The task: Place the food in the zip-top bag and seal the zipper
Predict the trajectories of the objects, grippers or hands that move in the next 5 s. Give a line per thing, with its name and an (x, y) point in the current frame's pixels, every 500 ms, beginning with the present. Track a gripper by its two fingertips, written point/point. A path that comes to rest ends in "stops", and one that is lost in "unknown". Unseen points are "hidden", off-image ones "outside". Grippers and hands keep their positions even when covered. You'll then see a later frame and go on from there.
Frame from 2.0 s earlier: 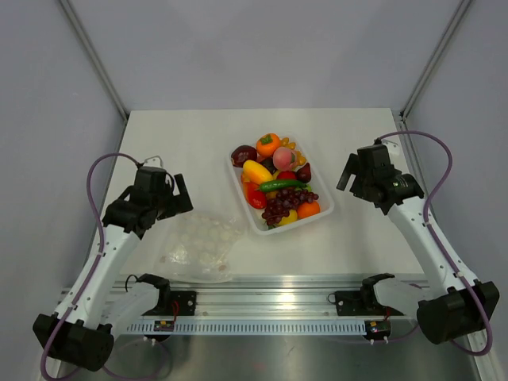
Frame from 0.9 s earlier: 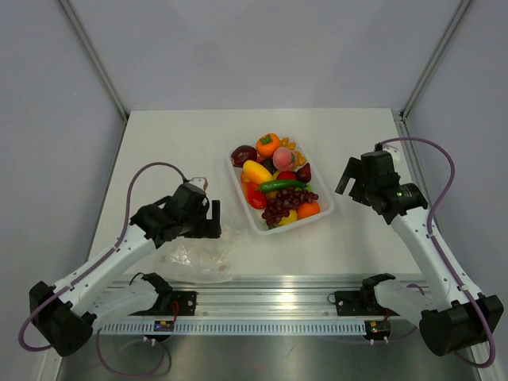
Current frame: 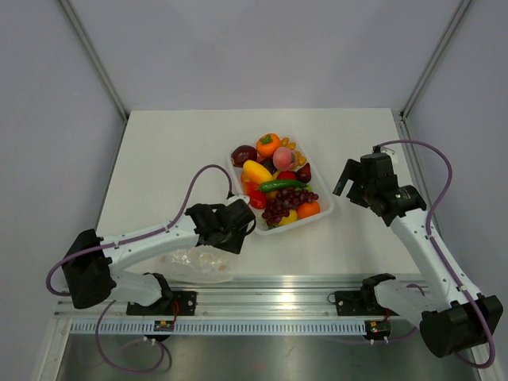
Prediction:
clear zip-top bag: (199, 248) (199, 248) (199, 248) (198, 247) (188, 232) (178, 225) (177, 226) (179, 225) (182, 217) stops
robot's left gripper: (222, 243)/(236, 247) (218, 231)/(218, 231) (210, 230)/(234, 234) (218, 248)/(228, 250) (204, 219)/(204, 218) (191, 205)/(215, 202) (198, 230)/(218, 235) (211, 227)/(211, 227) (210, 207)/(223, 205) (203, 220)/(214, 220) (202, 222)/(213, 222)
robot's right gripper: (337, 188)/(364, 199) (337, 189)/(362, 199) (336, 191)/(362, 201) (335, 190)/(360, 200) (334, 190)/(360, 201) (336, 190)/(361, 200) (327, 187)/(352, 197) stops

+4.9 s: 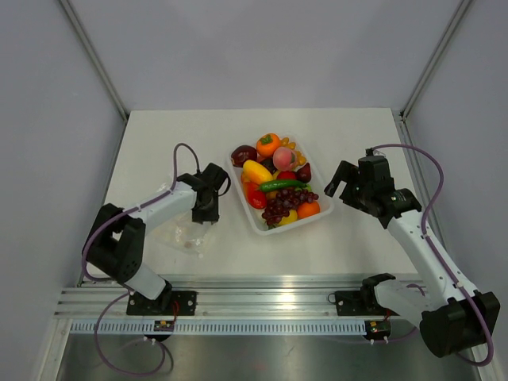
clear zip-top bag: (183, 217) (183, 217) (181, 215) (188, 207) (198, 206) (201, 205) (205, 204) (210, 200) stops
robot's left gripper: (203, 222)/(211, 222) (205, 224)/(215, 225) (206, 225)/(209, 225) (213, 216)/(213, 216) (223, 207)/(223, 207) (222, 202)/(222, 202) (223, 203)/(223, 203) (218, 203)/(218, 203) (200, 199)/(215, 195) (206, 203)/(225, 200) (221, 207)/(234, 206)
robot's right gripper: (326, 190)/(350, 200) (325, 190)/(349, 201) (325, 191)/(349, 202) (325, 191)/(349, 202) (276, 185)/(301, 186) (234, 197)/(255, 196) (224, 196)/(243, 196) (231, 197)/(231, 197) stops

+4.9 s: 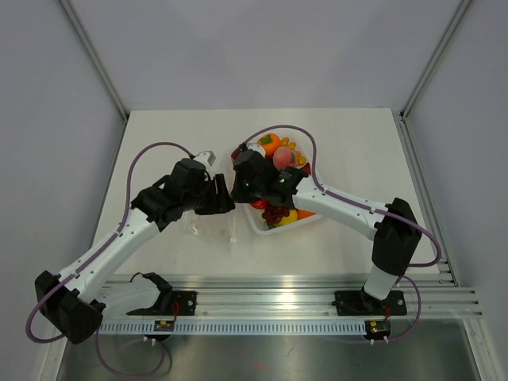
clear zip-top bag: (212, 203) (207, 200) (204, 197) (208, 196) (207, 199) stops
robot's left gripper: (220, 206)/(234, 205) (220, 204)/(222, 204) (195, 186)/(195, 186) (202, 195)/(202, 195) (207, 199)/(207, 199) (211, 202)/(211, 202) stops
robot's right gripper: (231, 197)/(231, 197) (232, 194)/(232, 194) (239, 199)/(239, 199) (240, 198)/(240, 198) (238, 196)/(244, 195) (234, 191)/(253, 189) (273, 165)/(297, 167) (285, 156)/(311, 160) (276, 155)/(299, 159) (274, 156)/(295, 159) (276, 158)/(296, 161)

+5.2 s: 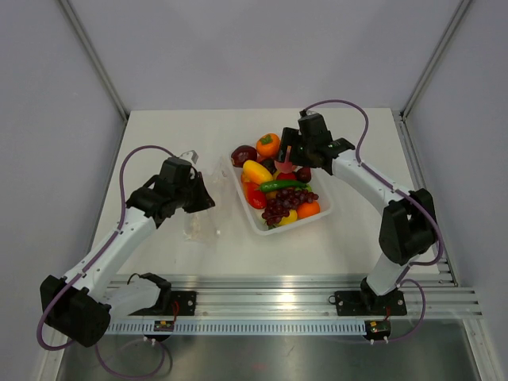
clear zip-top bag: (206, 202) (209, 201) (215, 201) (216, 201) (217, 200) (217, 200) (217, 200) (217, 201) (216, 202) (218, 200) (217, 196)
pink peach: (286, 161) (285, 161) (282, 161) (270, 170) (251, 173) (250, 173) (248, 175) (240, 181) (233, 189) (227, 199) (207, 215)
robot's left gripper: (214, 203)/(214, 203) (217, 203)/(217, 203) (223, 198)/(223, 198) (225, 198)/(225, 198) (226, 197)/(226, 197) (227, 196)/(227, 196) (227, 197)/(227, 197) (226, 198)/(226, 198) (221, 192)/(221, 192) stops
robot's right gripper: (277, 158)/(297, 161) (276, 158)/(296, 162) (275, 157)/(294, 161) (260, 169)/(280, 170) (242, 172)/(261, 170) (241, 172)/(260, 170) (237, 175)/(257, 173) (230, 180)/(249, 177) (226, 186)/(246, 184) (220, 188)/(243, 184) (255, 170)/(262, 169)

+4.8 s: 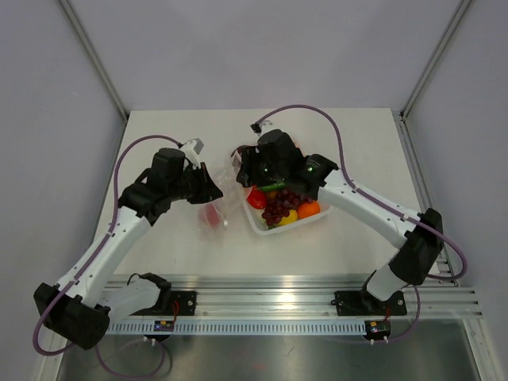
pink peach: (210, 214) (199, 215) (195, 216) (196, 215) (197, 215) (198, 215) (200, 215) (202, 215) (206, 209) (209, 206) (210, 207)
green chili pepper: (283, 185) (283, 185) hidden hidden (285, 190) (289, 186) (275, 159) (247, 156) (231, 175) (226, 186) (232, 187)
robot's left gripper: (222, 193)/(222, 193) (211, 189)/(211, 189) (212, 191)/(212, 191) (213, 191)/(213, 191) (214, 191)/(214, 191) (216, 192)/(216, 192) (219, 192)/(219, 192) (221, 191)/(221, 191) (222, 190)/(222, 190) (220, 186)/(220, 186) (219, 184)/(219, 184)
robot's right gripper: (238, 178)/(251, 176) (266, 174)/(285, 168) (267, 186)/(283, 171) (266, 194)/(277, 179) (270, 190)/(276, 182) (278, 182)/(284, 175) (271, 157)/(280, 154) (246, 148)/(254, 149) (225, 171)/(232, 172) (221, 181)/(232, 182) (234, 178)/(247, 180)

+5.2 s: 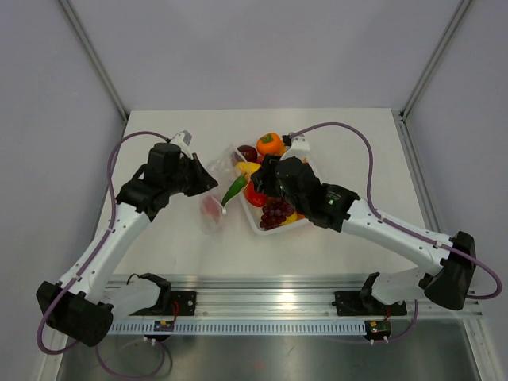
clear zip-top bag: (220, 189) (218, 187) (210, 187) (209, 188) (209, 187) (210, 187) (210, 187) (211, 187) (213, 191) stops
pink peach: (211, 207) (208, 208) (204, 207) (201, 209) (202, 207) (202, 207) (203, 207) (203, 208) (202, 210) stops
green chili pepper: (235, 188) (232, 188) (222, 183) (221, 186) (221, 185) (221, 185) (222, 185) (223, 186) (225, 193) stops
red pepper: (255, 194) (255, 194) (255, 194) (255, 194) (256, 196) (256, 195) (258, 197) (262, 194) (269, 186) (247, 178) (228, 182)
orange fruit wedge: (247, 186) (247, 186) (247, 186) (247, 186) (247, 186) (247, 186) (248, 187) (252, 185) (263, 175) (240, 167) (221, 172)
robot's left gripper: (217, 182)/(217, 182) (216, 182)/(216, 182) (205, 182)/(205, 182) (204, 182)/(204, 182) (203, 181)/(203, 181) (204, 181)/(204, 181) (203, 181)/(203, 181) (206, 183)/(206, 183) (212, 186)/(212, 186) stops
robot's right gripper: (253, 175)/(267, 176) (273, 194)/(297, 187) (256, 202)/(274, 195) (245, 200)/(265, 194) (245, 199)/(265, 194) (248, 196)/(263, 193) (250, 196)/(264, 193) (255, 195)/(269, 192) (266, 184)/(281, 181) (232, 167)/(246, 163) (222, 182)/(235, 179)

